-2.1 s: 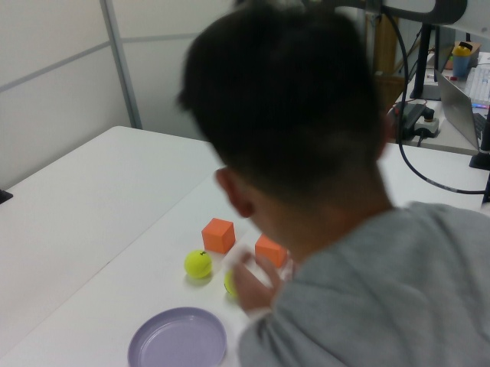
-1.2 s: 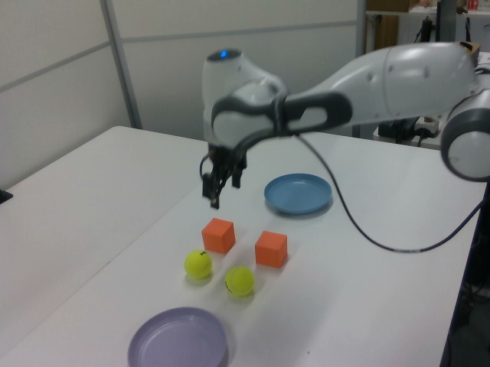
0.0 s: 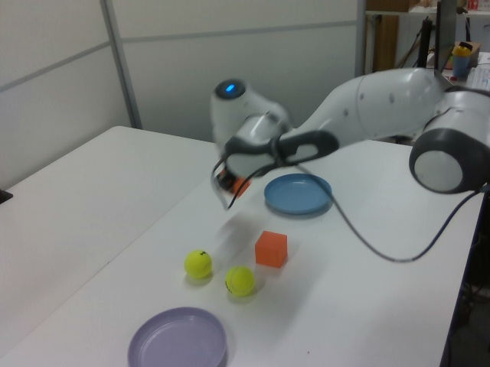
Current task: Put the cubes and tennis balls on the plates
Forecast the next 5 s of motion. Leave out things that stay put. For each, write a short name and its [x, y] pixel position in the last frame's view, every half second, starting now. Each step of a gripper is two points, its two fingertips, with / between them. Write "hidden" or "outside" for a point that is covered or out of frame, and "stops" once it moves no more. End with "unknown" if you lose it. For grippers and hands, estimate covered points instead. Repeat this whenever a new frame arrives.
orange cube: [234, 182] [285, 169] [292, 180] stops
orange cube: [271, 249] [271, 249] [271, 249] [271, 249] [270, 245] [273, 218] [302, 176] [306, 190] [307, 193] [307, 193] hidden
yellow tennis ball: [198, 264] [198, 264] [198, 264] [198, 264] [198, 264] [198, 264] [198, 264] [198, 264] [198, 264] [196, 263] [183, 263]
gripper: [245, 178]/[232, 193] [296, 162]/[283, 177] [294, 153]/[278, 174] [283, 195]/[272, 220] [281, 230]/[272, 258] [277, 210]/[268, 227] [308, 172]/[297, 189] [286, 170]/[270, 191] [222, 213]/[207, 239] [211, 247]/[200, 276] [192, 249]/[184, 270]

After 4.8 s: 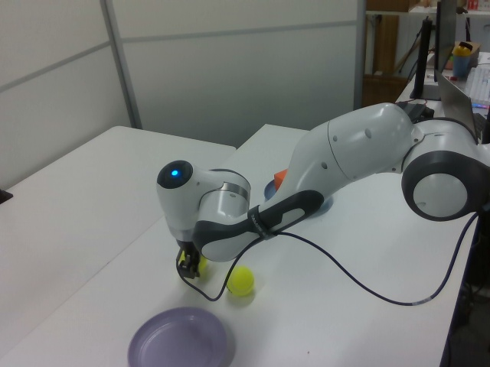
yellow tennis ball: [193, 262] [166, 265] [190, 308] [208, 336] stops
yellow tennis ball: [240, 281] [240, 281] [240, 281] [240, 281] [240, 281] [240, 276] [189, 273] [172, 318] [154, 334] [149, 338] [149, 336]
gripper: [206, 254]/[198, 275] [179, 262]/[169, 285] [204, 299]/[189, 338] [229, 247]/[216, 281] [254, 258]/[243, 291] [243, 266]/[235, 291] [182, 258]/[172, 281] [177, 278]/[159, 312] [225, 190]/[208, 219] [303, 128]/[284, 147] [314, 122]/[294, 140]

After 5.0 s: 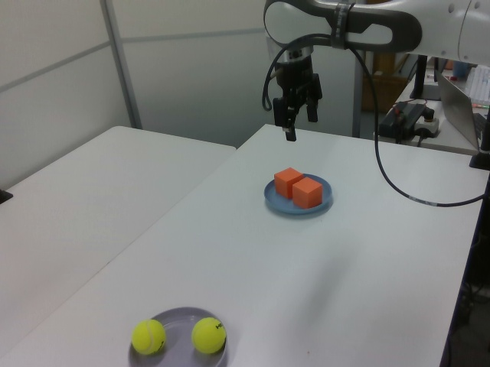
gripper: [314, 122]/[293, 140] [325, 111]/[303, 127] [345, 98]/[321, 111] [360, 87]/[335, 100] [365, 85]/[340, 98] [366, 83]/[341, 96] [367, 81]/[341, 94] stops

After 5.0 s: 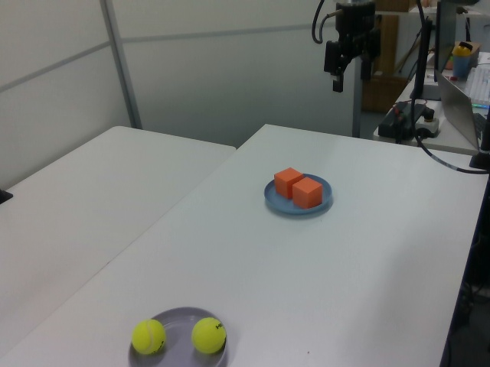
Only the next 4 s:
gripper: [365, 80]/[339, 92] [364, 81]/[338, 92] [363, 81]/[337, 93] [358, 83]/[332, 94] [359, 85]/[333, 96] [359, 86]/[332, 96] [354, 87]/[329, 98] [351, 87]/[329, 100] [347, 88]/[326, 101]

